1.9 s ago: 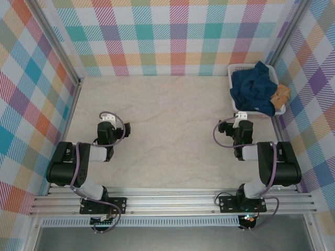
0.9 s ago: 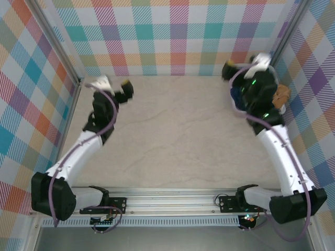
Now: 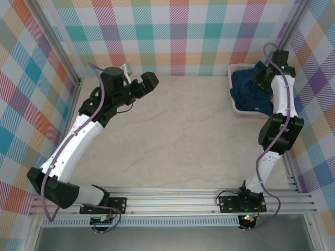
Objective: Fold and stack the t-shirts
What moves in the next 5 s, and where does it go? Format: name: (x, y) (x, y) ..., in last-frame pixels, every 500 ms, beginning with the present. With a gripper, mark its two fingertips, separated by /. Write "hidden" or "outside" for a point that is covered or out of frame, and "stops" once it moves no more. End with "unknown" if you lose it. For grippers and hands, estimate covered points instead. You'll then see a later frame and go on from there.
navy blue t-shirt: (254, 90) (254, 90) (254, 90) (248, 85) (232, 73) (170, 121) (162, 132) (162, 132) (162, 132) (161, 132) (154, 136)
robot's left gripper: (142, 89)/(156, 79) (140, 92)/(155, 83) (142, 93)/(157, 85) (137, 94)/(152, 85) (135, 94)/(152, 84) (127, 97)/(144, 88) (127, 127)/(136, 119) (133, 153)/(140, 146) (123, 146)/(130, 139) (121, 149)/(128, 140) (112, 147)/(118, 138)
robot's right gripper: (256, 82)/(262, 88) (261, 79)/(261, 79) (256, 80)/(266, 90) (256, 83)/(256, 83) (235, 43)/(236, 43) (187, 99)/(192, 103) (180, 132)/(189, 134) (172, 155)/(180, 155) (156, 161)/(165, 159) (161, 161)/(161, 161) (126, 161)/(126, 161)

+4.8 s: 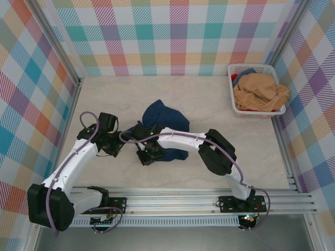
navy blue t-shirt: (160, 132) (147, 141) (147, 140) (148, 136) (155, 124) (157, 126) (158, 128) (159, 129) (159, 126) (164, 133) (166, 135)
robot's left gripper: (120, 150)/(127, 141) (108, 140)/(115, 131) (139, 169)/(149, 161) (151, 161)/(151, 161) (128, 113)/(129, 113) (122, 102)/(125, 100) (115, 130)/(124, 124) (129, 150)/(137, 145) (131, 136)/(131, 136) (113, 129)/(113, 129) (111, 124)/(111, 124)
robot's right gripper: (146, 163)/(146, 163) (112, 148)/(120, 148) (173, 124)/(182, 128) (173, 132)/(173, 132) (183, 99)/(183, 99) (180, 89)/(186, 90) (189, 122)/(199, 125) (187, 150)/(195, 154) (191, 139)/(191, 139) (204, 130)/(204, 130) (199, 124)/(199, 124)

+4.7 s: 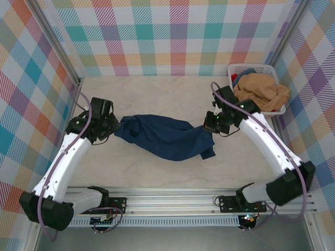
navy blue t-shirt: (166, 137) (165, 134) (164, 132) (164, 132) (164, 132) (165, 125) (162, 96) (166, 119) (171, 141) (171, 139) (170, 132)
robot's left gripper: (112, 126)/(112, 126) (109, 124)/(109, 124) (107, 122)/(107, 122) (109, 122)/(110, 122) (111, 121)/(111, 121) (113, 99)/(113, 99) (112, 40)/(113, 40) (134, 150)/(134, 150) (117, 159)/(127, 151) (138, 143)/(144, 141) (132, 131)/(137, 130)
robot's right gripper: (207, 128)/(207, 128) (197, 128)/(197, 128) (200, 117)/(207, 121) (203, 133)/(206, 135) (204, 132)/(205, 132) (206, 106)/(206, 106) (220, 52)/(220, 52) (223, 136)/(223, 136) (228, 148)/(228, 148) (228, 144)/(228, 144) (223, 131)/(223, 131)

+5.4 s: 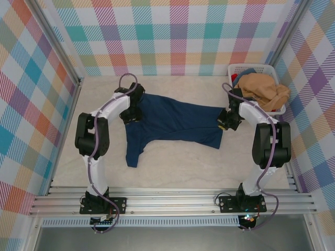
navy blue t-shirt: (167, 122) (167, 122) (167, 122) (167, 123) (167, 123) (165, 123) (165, 123) (165, 123) (166, 120) (165, 106) (155, 93)
robot's left gripper: (129, 123)/(136, 121) (137, 130)/(143, 131) (137, 128)/(141, 129) (135, 129)/(137, 129) (131, 126)/(131, 126) (114, 135)/(118, 134) (115, 135)/(120, 133) (115, 136)/(118, 134) (118, 135)/(118, 135) (106, 83)/(106, 83) (68, 52)/(68, 52)
robot's right gripper: (221, 127)/(221, 127) (221, 130)/(221, 130) (221, 130)/(221, 130) (221, 129)/(221, 129) (221, 129)/(221, 129) (221, 130)/(221, 130) (221, 131)/(221, 131) (221, 130)/(221, 130) (220, 130)/(220, 130) (227, 87)/(227, 87) (256, 68)/(256, 68)

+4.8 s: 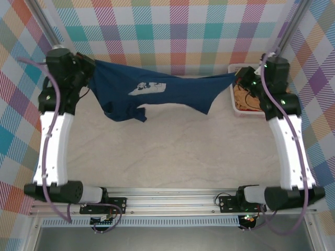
navy blue t-shirt: (156, 91) (153, 97) (155, 61) (155, 78) (155, 115) (156, 120) (155, 122) (154, 123) (154, 123) (154, 123) (158, 120)
robot's left gripper: (88, 60)/(88, 60) (67, 28)/(67, 28) (95, 30)/(95, 30) (94, 67)/(94, 67) (116, 146)/(116, 146) (111, 149)/(111, 149) (108, 156)/(108, 156) (108, 150)/(114, 145) (114, 154)/(119, 149) (111, 126)/(116, 120) (118, 114)/(122, 109)
robot's right gripper: (240, 72)/(240, 72) (255, 50)/(255, 50) (231, 31)/(231, 31) (230, 69)/(230, 69) (218, 130)/(218, 130) (221, 139)/(221, 139) (221, 145)/(221, 145) (220, 141)/(220, 141) (222, 144)/(226, 146) (200, 119)/(203, 120) (204, 118)/(207, 120)

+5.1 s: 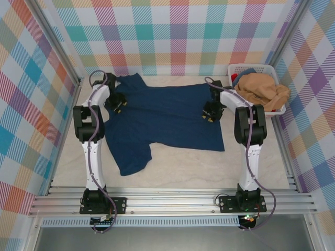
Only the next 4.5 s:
robot's left gripper: (120, 111)/(124, 106) (112, 117)/(120, 110) (117, 172)/(125, 166) (121, 174)/(126, 170) (123, 172)/(125, 171) (128, 163)/(128, 163) (126, 163)/(126, 163) (122, 160)/(122, 160) (116, 161)/(116, 161) (121, 138)/(121, 138)
robot's right gripper: (205, 118)/(209, 120) (208, 115)/(214, 118) (215, 146)/(222, 150) (218, 151)/(224, 155) (217, 150)/(223, 154) (222, 148)/(227, 152) (222, 150)/(225, 153) (221, 147)/(221, 147) (226, 150)/(226, 150) (223, 136)/(223, 136)

